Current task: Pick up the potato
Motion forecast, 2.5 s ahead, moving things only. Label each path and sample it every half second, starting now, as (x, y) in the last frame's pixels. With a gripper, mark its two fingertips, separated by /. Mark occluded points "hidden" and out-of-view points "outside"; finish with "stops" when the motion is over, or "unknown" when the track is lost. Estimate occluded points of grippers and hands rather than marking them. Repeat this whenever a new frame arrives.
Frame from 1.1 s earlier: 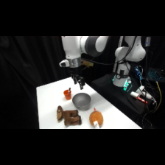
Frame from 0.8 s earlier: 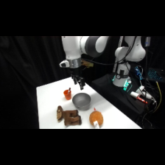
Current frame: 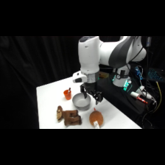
brown plush potato with tag: (96, 119) (96, 119) (96, 119) (96, 120) (95, 120) (94, 117)
black robot gripper: (86, 98)/(96, 104) (90, 107)/(102, 113) (93, 114)/(105, 121) (93, 117)/(103, 123) (94, 118)/(100, 122) (93, 115)/(98, 118)

